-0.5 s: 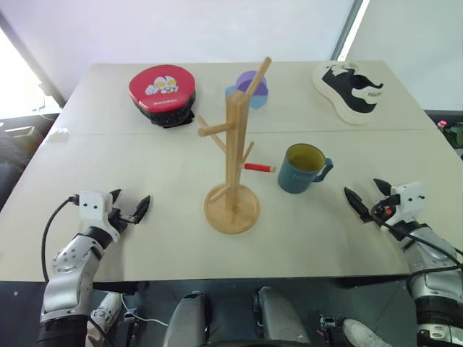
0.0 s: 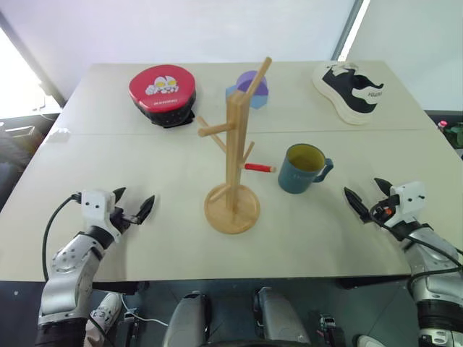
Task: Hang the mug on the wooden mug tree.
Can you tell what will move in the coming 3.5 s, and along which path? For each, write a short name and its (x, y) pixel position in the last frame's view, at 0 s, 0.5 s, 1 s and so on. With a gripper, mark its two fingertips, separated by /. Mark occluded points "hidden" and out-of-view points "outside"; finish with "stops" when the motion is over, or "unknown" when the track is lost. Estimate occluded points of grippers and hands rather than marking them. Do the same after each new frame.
blue mug with yellow interior: (303, 168) (303, 168) (303, 168) (300, 179) (293, 196) (284, 215) (274, 200) (258, 199)
left gripper: (126, 187)/(155, 195) (162, 198)/(186, 217) (199, 209)/(217, 239) (207, 207)/(224, 239) (206, 199)/(224, 230) (205, 190)/(221, 222) (195, 184)/(210, 215) (199, 177)/(213, 215)
right gripper: (344, 187)/(374, 178) (332, 182)/(361, 172) (321, 177)/(348, 167) (312, 177)/(333, 168) (301, 181)/(312, 174) (288, 184)/(289, 179) (279, 163)/(281, 158) (260, 162)/(262, 156)

